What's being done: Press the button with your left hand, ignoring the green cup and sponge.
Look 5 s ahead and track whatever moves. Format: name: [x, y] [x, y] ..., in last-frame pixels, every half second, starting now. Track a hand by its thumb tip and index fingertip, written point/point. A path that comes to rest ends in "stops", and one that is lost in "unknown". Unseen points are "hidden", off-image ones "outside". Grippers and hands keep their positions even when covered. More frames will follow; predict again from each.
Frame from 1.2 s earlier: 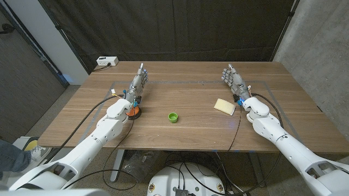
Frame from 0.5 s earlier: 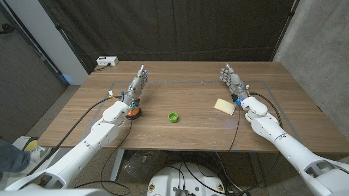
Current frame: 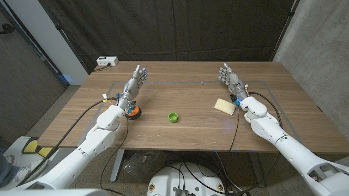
left robot hand: [139, 65]/[145, 69] [132, 69]/[139, 70] [125, 74]/[132, 72] [123, 79]/[124, 74] [125, 85]/[120, 77] [129, 91]/[118, 81] [134, 97]/[121, 84] [137, 101]/[125, 91] [139, 106]/[127, 97] [141, 110]/[130, 102] [142, 112]/[131, 105]
right robot hand: [225, 64]/[220, 69] [226, 62]/[222, 67] [226, 60]/[221, 65] [224, 62]/[219, 67] [222, 65]/[216, 69] [220, 65]/[215, 69] [218, 65]/[213, 69] stops

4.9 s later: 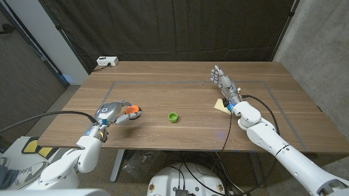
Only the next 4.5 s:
left robot hand: [142, 112]/[131, 105] [143, 114]/[133, 107] [144, 114]/[134, 108] stops

